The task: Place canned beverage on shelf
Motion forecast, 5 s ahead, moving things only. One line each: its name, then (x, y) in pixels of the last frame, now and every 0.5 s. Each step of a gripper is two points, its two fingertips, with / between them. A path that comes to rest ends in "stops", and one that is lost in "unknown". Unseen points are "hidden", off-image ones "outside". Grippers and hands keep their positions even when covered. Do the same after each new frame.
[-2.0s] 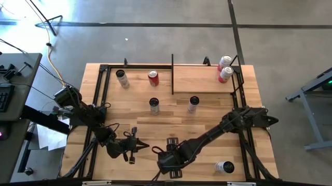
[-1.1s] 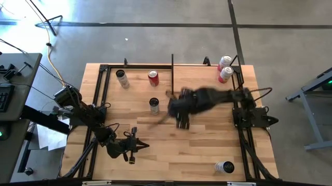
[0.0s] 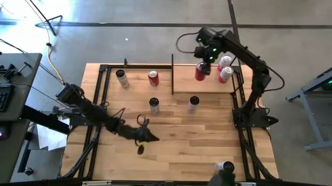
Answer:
red soda can: (201, 72) (206, 68) (209, 67) (210, 66) stops
robot's left gripper: (159, 140)/(159, 140) (164, 131)/(164, 131) stops
robot's right gripper: (201, 71)/(203, 64) (209, 66)/(211, 60) (210, 67)/(212, 61) (211, 67)/(214, 60) (211, 65)/(214, 58) (212, 62)/(214, 55) (219, 62)/(219, 62) (217, 62)/(217, 62) stops

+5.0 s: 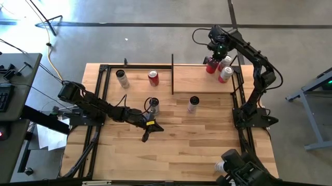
robot's left gripper: (164, 131)/(164, 131) (164, 131)/(164, 131) (164, 131)/(164, 131) (160, 125)/(160, 125) (149, 89)/(149, 89) (153, 72)/(155, 75) (147, 70)/(155, 76) (149, 68)/(157, 72) (148, 70)/(156, 74) stops
robot's right gripper: (217, 61)/(217, 61) (217, 61)/(217, 61) (215, 55)/(215, 55) (205, 64)/(205, 64) (202, 71)/(202, 71) (203, 78)/(203, 78) stops

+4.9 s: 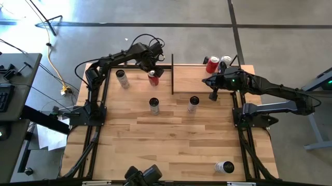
red soda can: (154, 79) (153, 78) (154, 78) (155, 77) (158, 86) (162, 100) (167, 115) (172, 124) (173, 129) stops
robot's left gripper: (148, 72)/(156, 76) (149, 71)/(155, 76) (150, 73)/(153, 79) (152, 68)/(154, 76) (151, 74)/(152, 83) (161, 93)/(160, 102) (167, 105)/(164, 115) (174, 119)/(172, 127) (176, 126)/(173, 134) (175, 125)/(172, 133) (175, 121)/(171, 132)

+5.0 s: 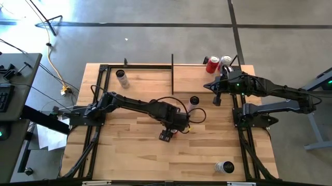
robot's left gripper: (175, 121)/(171, 132) (172, 121)/(170, 133) (163, 132)/(163, 143) (167, 138)/(167, 139) (169, 128)/(169, 128) (169, 125)/(169, 125) (166, 131)/(166, 131) stops
robot's right gripper: (204, 86)/(204, 86) (203, 88)/(203, 88) (199, 97)/(199, 97) (197, 100)/(197, 100) (196, 105)/(196, 105) (188, 116)/(188, 112) (180, 129)/(179, 117) (175, 131)/(174, 119) (174, 132)/(173, 120) (176, 132)/(175, 121) (178, 129)/(177, 118)

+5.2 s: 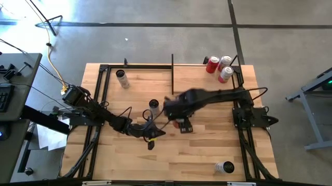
red soda can: (177, 122) (188, 86) (207, 77) (214, 77) (214, 76) stops
robot's right gripper: (181, 124)/(179, 113) (190, 91)/(191, 80) (212, 80)/(214, 71) (212, 81)/(214, 73) (213, 79)/(216, 69) (211, 76)/(215, 66) (218, 77)/(220, 73) (218, 83)/(218, 83) (216, 79)/(216, 79) (216, 75)/(216, 75) (202, 95)/(202, 94)

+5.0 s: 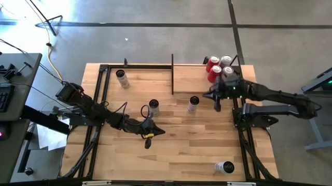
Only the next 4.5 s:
slim white can with black top: (193, 104) (193, 104) (193, 104) (193, 103) (193, 101) (195, 88) (200, 72) (202, 68) (203, 66) (203, 65)
robot's right gripper: (202, 95)/(202, 94) (196, 104)/(197, 94) (192, 108)/(192, 96) (190, 107)/(190, 97) (189, 103)/(190, 95) (191, 86)/(193, 78) (195, 69)/(198, 62) (197, 66)/(200, 59) (198, 63)/(201, 57) (199, 62)/(202, 56)

